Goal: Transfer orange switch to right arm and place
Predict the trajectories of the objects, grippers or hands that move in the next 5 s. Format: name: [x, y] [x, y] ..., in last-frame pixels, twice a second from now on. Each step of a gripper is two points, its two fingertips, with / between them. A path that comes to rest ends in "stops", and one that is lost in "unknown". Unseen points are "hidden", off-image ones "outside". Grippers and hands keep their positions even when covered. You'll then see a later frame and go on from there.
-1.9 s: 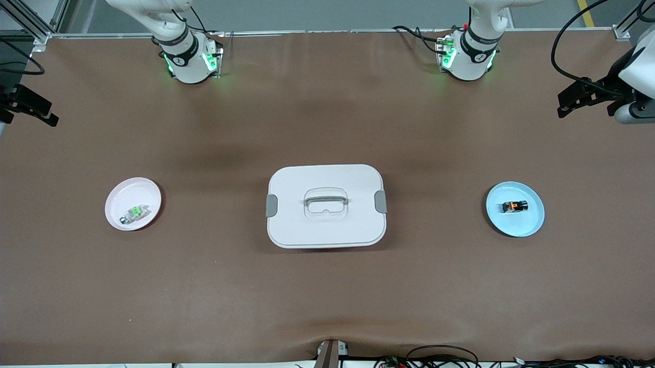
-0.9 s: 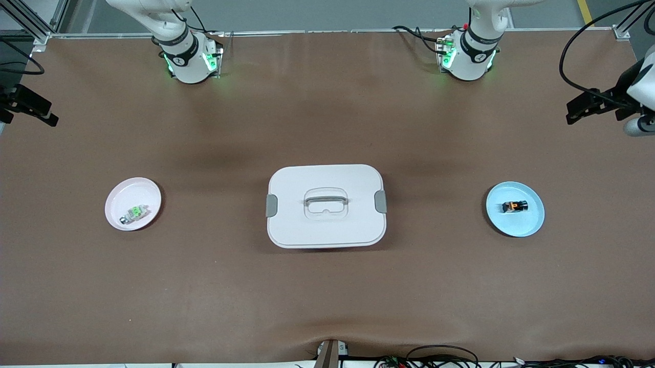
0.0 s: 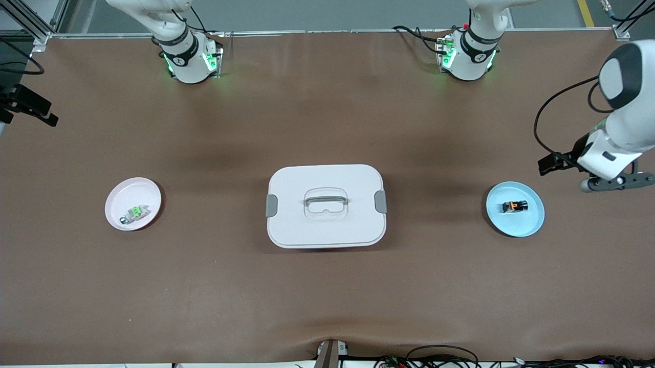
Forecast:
robot's left gripper: [543, 172]/[578, 169] [524, 189]/[555, 187] [513, 197]/[543, 197] [512, 200]/[541, 201] [514, 203]/[543, 204] [509, 204]/[538, 205] [505, 206]/[533, 207] [502, 206]/[527, 207] [504, 207]/[525, 208] [515, 207]/[539, 207] [484, 210]/[507, 205]
robot's right gripper: [13, 120]/[55, 123] [13, 120]/[55, 123] [13, 120]/[55, 123] [12, 120]/[54, 122] [12, 120]/[54, 122] [12, 120]/[54, 122] [14, 120]/[56, 123] [16, 121]/[58, 124] [17, 122]/[59, 124] [22, 122]/[64, 124] [62, 110]/[103, 113]

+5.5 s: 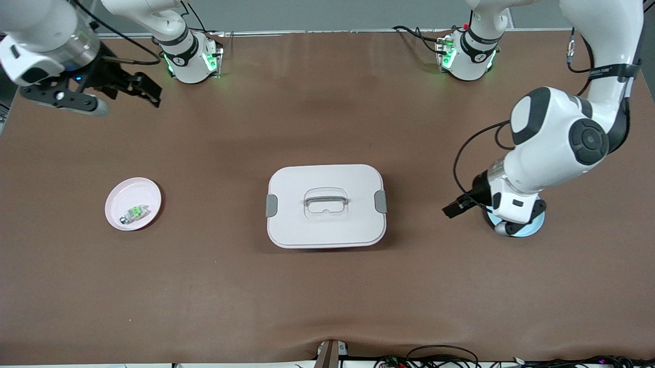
orange and black switch: hidden [384, 190] [360, 174] [329, 159] [313, 152] stops
robot's left gripper: [446, 212]/[464, 200] [392, 203]/[406, 185] [351, 183]/[364, 163] [323, 168]/[337, 148] [305, 162]/[319, 142] stops
robot's right gripper: [117, 96]/[157, 103] [168, 88]/[205, 96] [213, 96]/[246, 101] [247, 97]/[275, 99] [277, 99]/[300, 100] [279, 122]/[299, 123] [291, 133]/[311, 134] [301, 138]/[322, 139] [306, 143]/[326, 144] [309, 147]/[330, 148] [320, 149]/[331, 150]

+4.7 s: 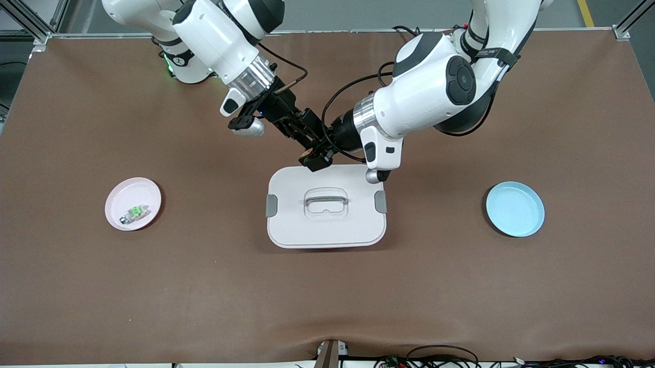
orange and black switch: [308, 152] [308, 152] [308, 152] [305, 151] [296, 145] [245, 131] [188, 142] [142, 156] [115, 181] [112, 200] [117, 202]
robot's left gripper: [301, 162]/[315, 142] [301, 162]/[315, 142] [301, 162]/[315, 142] [298, 162]/[316, 137] [300, 165]/[318, 139] [349, 198]/[362, 169] [445, 236]/[458, 206] [518, 226]/[540, 200] [551, 181]/[587, 162] [569, 141]/[611, 132] [565, 134]/[607, 127]
robot's right gripper: [311, 148]/[330, 149] [321, 150]/[330, 151] [321, 150]/[330, 151] [317, 149]/[326, 150] [304, 135]/[314, 135] [245, 123]/[258, 120] [179, 138]/[193, 132] [126, 158]/[140, 149] [100, 187]/[112, 176] [99, 207]/[107, 196] [107, 209]/[114, 198]

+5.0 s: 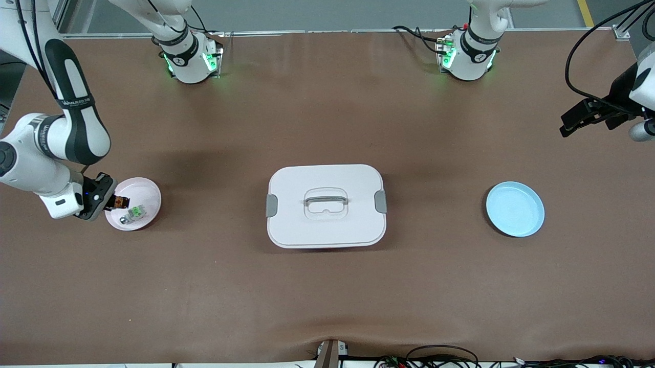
orange and black switch: [118, 202] [122, 200] [125, 197] [130, 196] stops
robot's right gripper: [108, 209]/[114, 198] [111, 206]/[117, 195] [114, 205]/[120, 195] [120, 203]/[127, 194] [124, 203]/[131, 193] [119, 205]/[130, 189] [114, 209]/[130, 187] [102, 218]/[118, 194] [106, 217]/[119, 191] [106, 201]/[127, 179] [103, 188]/[132, 176]

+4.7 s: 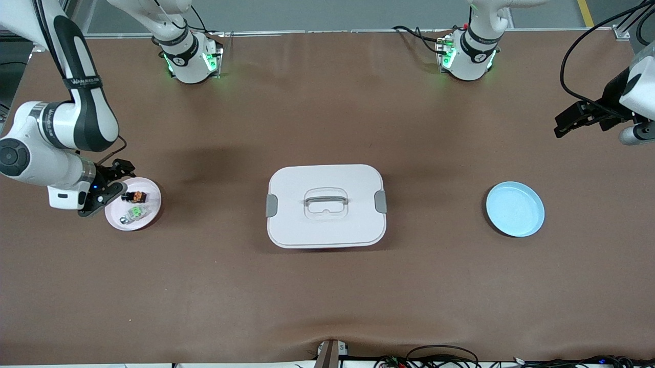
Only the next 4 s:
robot's right gripper: [107, 194]/[131, 175] [97, 184]/[130, 178] [88, 160]/[122, 162] [64, 139]/[103, 140] [65, 132]/[105, 132] [47, 116]/[88, 117] [15, 106]/[60, 108] [21, 110]/[64, 114] [24, 107]/[66, 111]

